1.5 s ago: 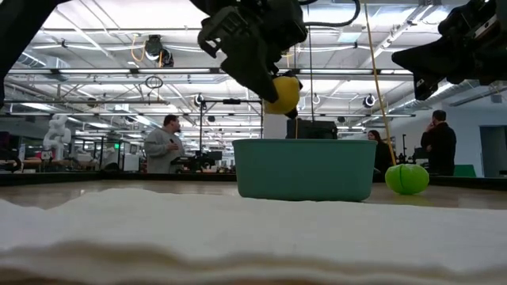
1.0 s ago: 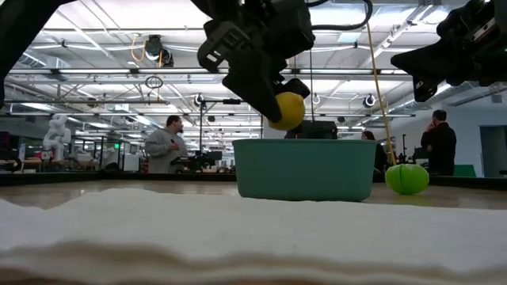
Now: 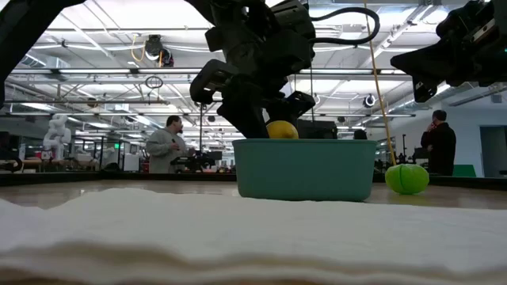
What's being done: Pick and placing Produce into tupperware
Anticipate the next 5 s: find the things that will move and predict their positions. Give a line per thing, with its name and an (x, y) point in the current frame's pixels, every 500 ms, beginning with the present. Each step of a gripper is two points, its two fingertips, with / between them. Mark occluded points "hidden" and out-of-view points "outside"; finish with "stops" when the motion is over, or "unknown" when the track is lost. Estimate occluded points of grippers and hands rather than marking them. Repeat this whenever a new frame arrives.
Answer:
yellow lemon: (280, 139) (280, 128) (280, 118) (280, 113) (279, 130) (278, 147) hidden hidden hidden hidden hidden
robot's left gripper: (292, 154)/(266, 151) (285, 150)/(260, 146) (278, 130)/(252, 120) (296, 132)/(270, 122) (296, 161)/(270, 157) (290, 168)/(263, 166) (291, 169)/(263, 169) (289, 171)/(262, 171) (287, 172)/(259, 173) (285, 175)/(257, 177) (284, 175)/(256, 177)

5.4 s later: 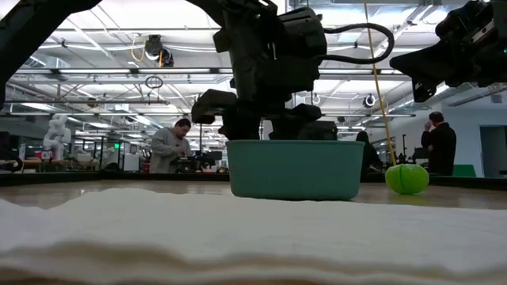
robot's left gripper: (288, 175)/(261, 177) (290, 174)/(259, 177) (287, 175)/(261, 178) (287, 175)/(261, 178) (288, 173)/(260, 177) (299, 145)/(274, 148) (291, 146)/(284, 147) (270, 142)/(269, 142) (263, 67)/(263, 67) outside outside

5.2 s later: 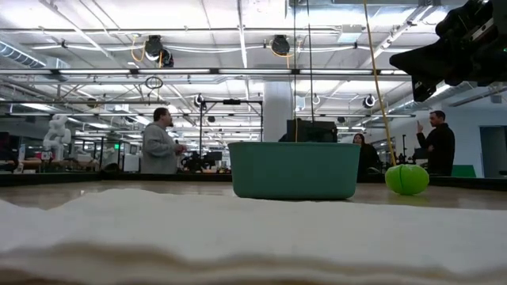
robot's left gripper: outside outside outside (161, 4)/(161, 4) (151, 29)/(151, 29) (151, 49)/(150, 49) stops
robot's right gripper: (395, 80)/(395, 80) (395, 80)/(395, 80) (395, 81)/(395, 81) (395, 80)/(395, 80) (395, 80)/(395, 80) (391, 77)/(391, 77) (387, 63)/(387, 63) (371, 32)/(371, 32) (365, 38)/(365, 38) (353, 57)/(353, 57) (369, 88)/(369, 88)

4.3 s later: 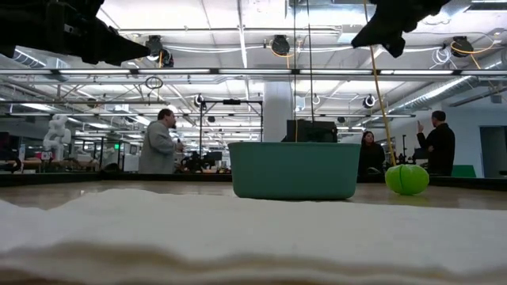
robot's right gripper: (356, 49)/(356, 49) (357, 74)/(357, 74) (381, 97)/(381, 97) (399, 100)/(399, 100) (400, 95)/(400, 95) (401, 101)/(401, 101) (395, 98)/(395, 103) (395, 95)/(395, 106) (388, 107)/(388, 118) (391, 136)/(394, 144) (396, 149)/(400, 158)

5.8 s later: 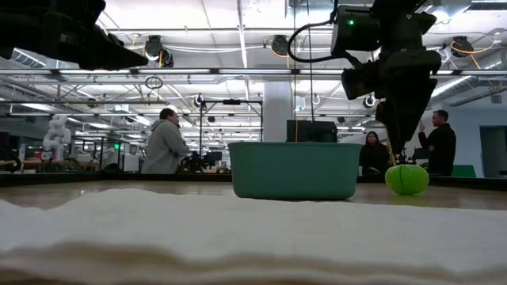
green toy apple half: (398, 179) (398, 179) (397, 179) (396, 179) (394, 179) (383, 178) (370, 177) (357, 179) (359, 181) (366, 180) (366, 180)
green toy apple half: (414, 180) (414, 180) (413, 180) (413, 180) (412, 180) (418, 181) (425, 184) (455, 184) (466, 184) stops
robot's right gripper: (402, 149)/(397, 161) (401, 171)/(397, 177) (398, 185)/(395, 190) (403, 191)/(400, 194) (402, 191)/(400, 193) (394, 184)/(392, 187) (392, 170)/(390, 175) (392, 166)/(390, 170) (391, 166)/(390, 170) (393, 163)/(389, 170) (385, 160)/(374, 169)

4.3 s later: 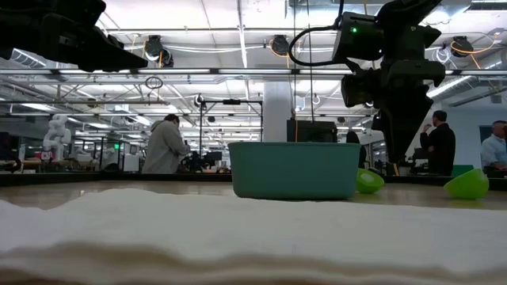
green toy apple half: (366, 180) (366, 180) (367, 180) (366, 181) (364, 181) (362, 181) (362, 176) (361, 170) (361, 165) stops
robot's right gripper: (394, 164)/(391, 169) (395, 161)/(383, 171) (376, 163)/(364, 167) (368, 179)/(364, 184) (360, 184)/(357, 189) (365, 203)/(361, 205) (361, 201)/(358, 202) (366, 196)/(363, 198) (361, 181)/(358, 184) stops

